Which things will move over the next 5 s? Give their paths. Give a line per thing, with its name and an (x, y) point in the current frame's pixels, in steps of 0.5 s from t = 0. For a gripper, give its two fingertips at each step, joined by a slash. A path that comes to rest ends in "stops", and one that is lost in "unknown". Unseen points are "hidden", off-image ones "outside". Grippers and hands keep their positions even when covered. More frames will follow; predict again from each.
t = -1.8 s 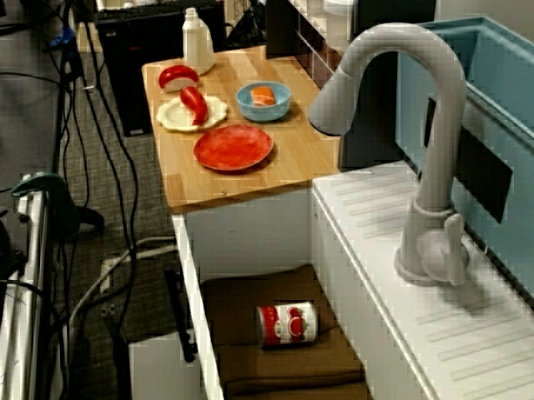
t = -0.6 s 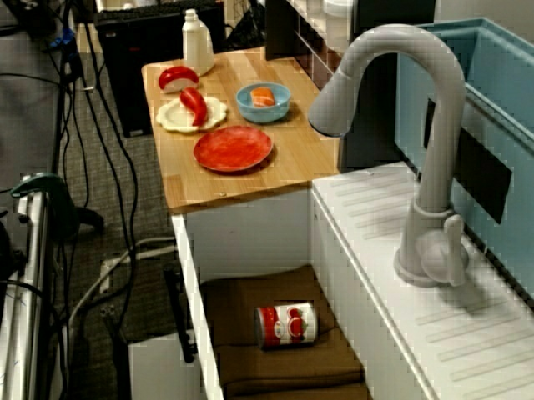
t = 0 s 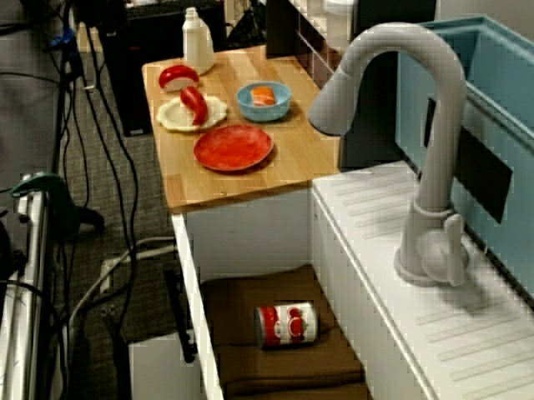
black robot gripper: (102, 38)/(118, 35) (106, 49)/(134, 46) (113, 53)/(152, 52) (123, 55)/(164, 52) (152, 72)/(195, 68) (156, 80)/(199, 75) (161, 88)/(203, 82) (159, 94)/(201, 92) (159, 93)/(201, 91) (162, 90)/(203, 87) (169, 93)/(209, 88)

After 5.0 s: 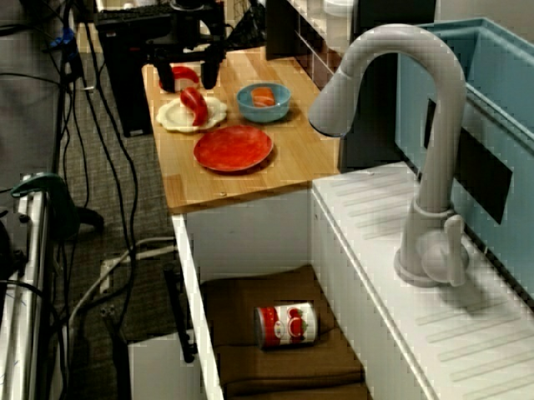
red toy sausage: (194, 105) (194, 105) (194, 105) (194, 105) (194, 106) (189, 104) (192, 103) (204, 115) (217, 127) (227, 138) (231, 143)
black robot gripper: (169, 93)/(209, 88) (174, 100)/(212, 94) (178, 105)/(214, 97) (176, 111)/(212, 104) (181, 111)/(207, 107) (177, 109)/(203, 106) (180, 108)/(209, 104) (192, 119)/(221, 115) (203, 130)/(234, 127) (211, 142)/(245, 138) (209, 145)/(252, 143)

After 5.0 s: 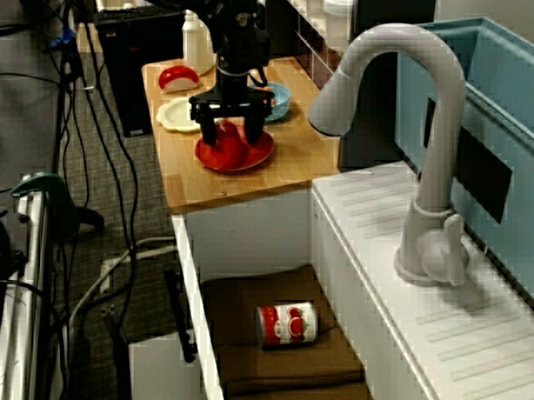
black robot gripper: (209, 145)/(252, 143) (203, 129)/(245, 127) (199, 116)/(240, 114) (194, 104)/(235, 101) (194, 96)/(235, 93) (201, 97)/(241, 93) (209, 97)/(248, 93) (215, 100)/(252, 94) (218, 102)/(254, 97) (209, 109)/(247, 102) (204, 115)/(242, 103)

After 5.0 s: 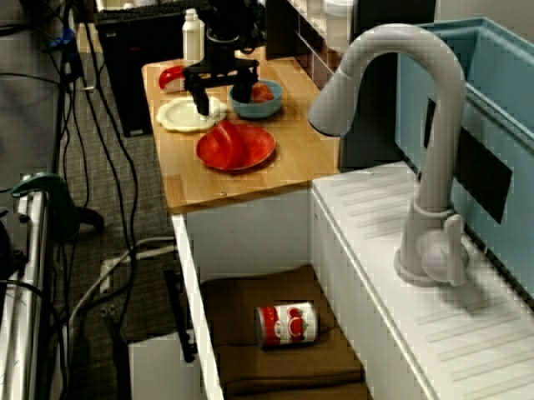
blue bowl: (256, 99) (246, 98) (244, 96) (239, 90) (232, 85) (233, 93) (231, 88) (230, 86) (227, 92) (223, 99) (224, 105)
orange salmon sushi: (260, 94) (251, 93) (249, 91) (242, 85) (234, 80) (237, 90) (234, 87) (232, 86) (228, 95) (224, 103) (225, 108)
black robot gripper: (204, 115)/(242, 103) (215, 109)/(231, 101) (217, 104)/(228, 97) (210, 97)/(221, 91) (201, 93)/(213, 87) (201, 98)/(213, 96) (199, 94)/(209, 93) (196, 92)/(208, 90) (196, 100)/(207, 97) (196, 108)/(205, 104) (197, 113)/(207, 109)

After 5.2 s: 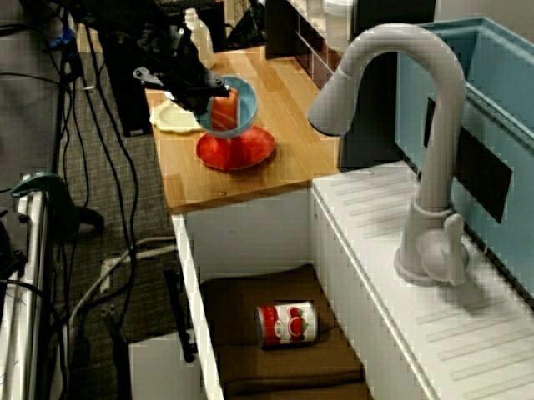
blue bowl: (225, 107) (233, 119) (236, 140) (238, 160) (253, 197) (271, 239) (290, 281) stops
orange salmon sushi: (226, 110) (233, 122) (236, 143) (238, 163) (254, 200) (272, 241) (291, 282) stops
black robot gripper: (198, 115)/(208, 111) (205, 126)/(214, 122) (208, 145)/(218, 139) (211, 163)/(221, 157) (208, 155)/(226, 153) (202, 141)/(231, 144) (197, 127)/(236, 136) (201, 124)/(242, 127) (206, 121)/(248, 118) (210, 117)/(254, 109) (207, 128)/(251, 118)

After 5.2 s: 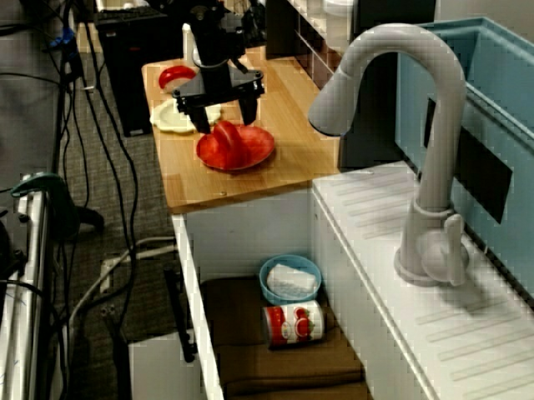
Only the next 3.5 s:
red toy sausage: (230, 144) (230, 144) (229, 145) (224, 146) (217, 142) (210, 127) (204, 99) (191, 80)
black robot gripper: (204, 133)/(249, 124) (198, 141)/(243, 132) (198, 149)/(242, 140) (202, 154)/(242, 146) (204, 148)/(236, 142) (198, 134)/(227, 129) (193, 107)/(223, 103) (180, 87)/(210, 83)

